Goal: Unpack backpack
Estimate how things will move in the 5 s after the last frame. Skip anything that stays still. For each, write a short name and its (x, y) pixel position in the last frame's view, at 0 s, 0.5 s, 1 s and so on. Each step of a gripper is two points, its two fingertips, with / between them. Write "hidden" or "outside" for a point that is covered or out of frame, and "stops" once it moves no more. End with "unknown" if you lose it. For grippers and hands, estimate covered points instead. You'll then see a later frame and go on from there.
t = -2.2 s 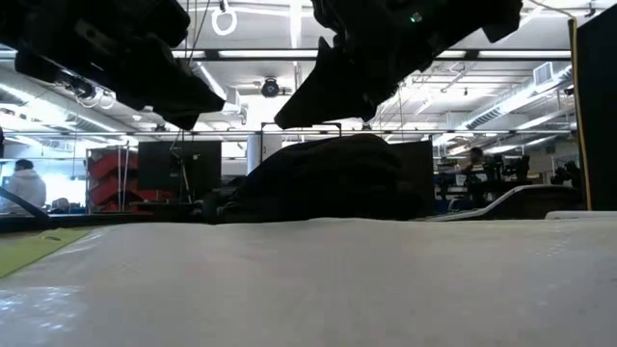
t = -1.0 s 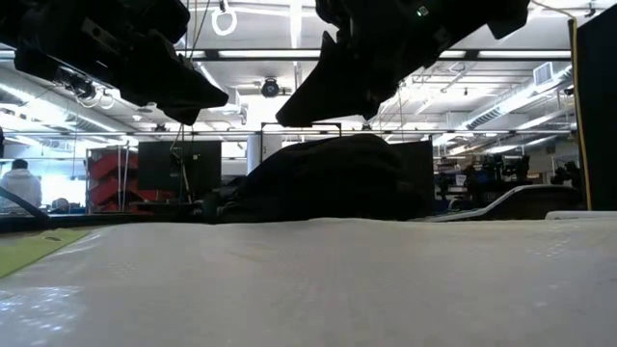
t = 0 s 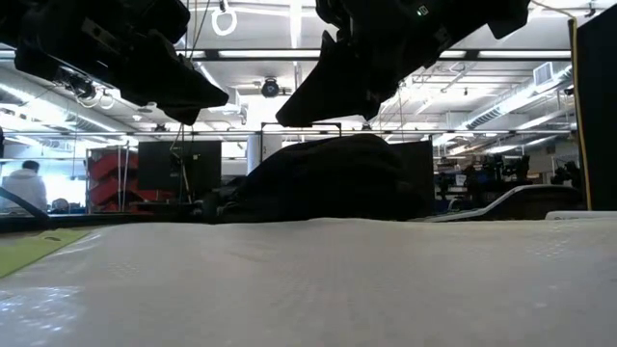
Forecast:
robot's left gripper: (225, 99)/(225, 99) (225, 99)/(225, 99) (225, 99)/(225, 99) (225, 99)/(225, 99) (225, 99)/(225, 99) (225, 98)/(225, 98) (239, 58)/(239, 58) (248, 20)/(248, 20) (236, 75)/(236, 75) (237, 99)/(237, 99) (237, 99)/(237, 99)
robot's right gripper: (279, 117)/(279, 117) (279, 116)/(279, 116) (279, 115)/(279, 115) (279, 115)/(279, 115) (279, 115)/(279, 115) (278, 115)/(279, 116) (278, 115)/(279, 116) (278, 117)/(278, 117) (277, 117)/(278, 118) (290, 100)/(290, 101) (535, 104)/(530, 108)

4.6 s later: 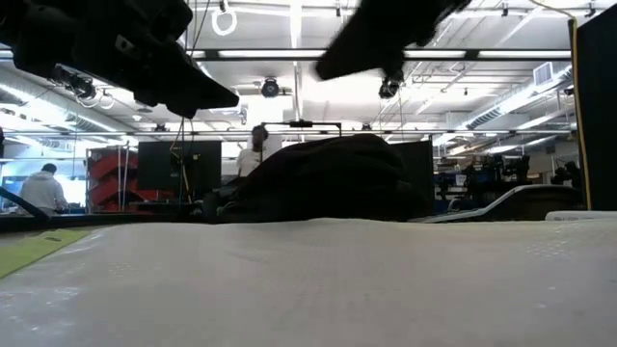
white mesh pouch with yellow trim: (308, 272) (308, 272) (308, 272) (310, 269) (312, 265) (297, 257) (255, 243) (246, 226) (242, 234) (227, 245) (217, 268)
robot's left gripper: (236, 101)/(236, 101) (237, 99)/(237, 99) (243, 112)/(243, 112) (242, 141)/(242, 141) (235, 136)/(235, 136) (227, 143)/(227, 143) (300, 154)/(293, 150) (312, 160)/(308, 165) (308, 155)/(309, 162) (299, 152)/(302, 161) (295, 184)/(288, 190)
robot's right gripper: (314, 74)/(314, 74) (545, 123)/(538, 127) (462, 175)/(457, 180) (428, 183)/(427, 184) (419, 248)/(417, 247) (348, 193)/(347, 193) (297, 154)/(297, 155) (297, 158)/(297, 158) (294, 157)/(295, 157) (300, 164)/(300, 164) (287, 145)/(287, 146)

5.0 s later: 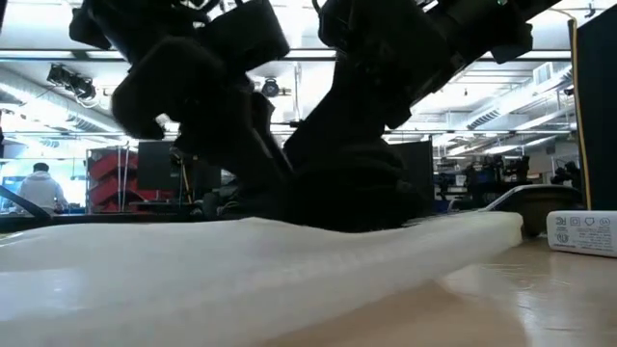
white mesh pouch with yellow trim: (217, 268) (217, 268) (217, 268) (227, 259) (244, 239) (236, 229) (231, 225) (227, 224) (219, 210) (211, 206) (229, 212)
robot's left gripper: (295, 184)/(288, 190) (282, 200)/(272, 209) (263, 218)/(252, 224) (226, 242)/(214, 251) (272, 244)/(260, 256) (268, 213)/(259, 228) (302, 186)/(291, 202) (306, 194)/(290, 206) (308, 199)/(291, 212) (299, 208)/(297, 210) (273, 188)/(273, 188)
robot's right gripper: (287, 145)/(287, 146) (336, 202)/(336, 203) (346, 208)/(345, 208) (335, 268)/(335, 268) (297, 215)/(297, 215) (297, 215)/(297, 215) (292, 209)/(292, 209) (284, 198)/(284, 198) (274, 187)/(274, 187) (280, 195)/(280, 195) (302, 215)/(302, 215)

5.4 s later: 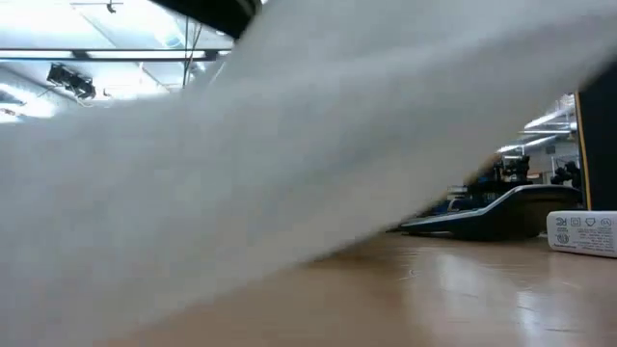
white mesh pouch with yellow trim: (241, 145) (153, 88) (121, 34) (149, 96) (198, 159) (229, 176) (215, 137) (172, 59) (135, 33) (99, 20) (130, 45)
robot's left gripper: (273, 45)/(273, 45) outside outside (219, 26)/(219, 26) (230, 42)/(230, 42) (229, 20)/(229, 20) (229, 39)/(229, 39) outside outside outside outside
robot's right gripper: (311, 211)/(311, 211) (332, 117)/(332, 117) (343, 64)/(344, 64) (343, 27)/(343, 27) (278, 155)/(279, 155) (283, 229)/(283, 229) (305, 175)/(305, 175) (325, 10)/(325, 14) outside outside/(284, 37) outside

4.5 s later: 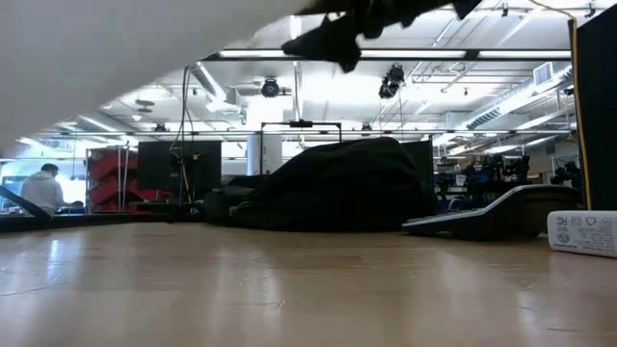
white mesh pouch with yellow trim: (96, 19) (133, 46) (148, 44) (211, 73) (272, 110) (259, 146) (231, 188) (154, 188) (145, 181) (145, 173) (145, 171)
robot's left gripper: outside outside outside outside (242, 32)/(242, 32) (221, 102)/(221, 102) (225, 109)/(225, 109) (216, 115)/(216, 115) (216, 114)/(216, 114) (218, 108)/(218, 108) (217, 108)/(217, 108)
robot's right gripper: (284, 5)/(281, 42) outside (231, 50)/(235, 90) (248, 47)/(248, 47) outside (329, 41)/(329, 41) (387, 134)/(387, 134) (458, 157)/(456, 158) (556, 163)/(547, 177) outside/(610, 257) (612, 233)/(601, 229)

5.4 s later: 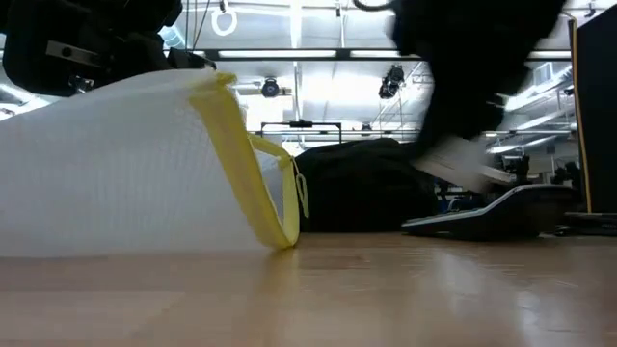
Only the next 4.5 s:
white mesh pouch with yellow trim: (145, 170) (159, 162) (162, 155) (163, 160) (164, 162) (163, 162) (161, 162) (161, 161) (163, 159) (165, 157)
robot's left gripper: (218, 106)/(218, 106) (223, 93)/(223, 93) (223, 94)/(223, 94) (221, 100)/(221, 100) (220, 100)/(220, 100) (218, 99)/(218, 99) (217, 99)/(217, 99) (217, 98)/(217, 98) (217, 98)/(217, 98) (217, 89)/(217, 89)
robot's right gripper: (416, 162)/(422, 170) (249, 116)/(261, 135) (179, 124)/(199, 160) (295, 71)/(310, 115) outside outside outside outside outside (385, 90)/(389, 125)

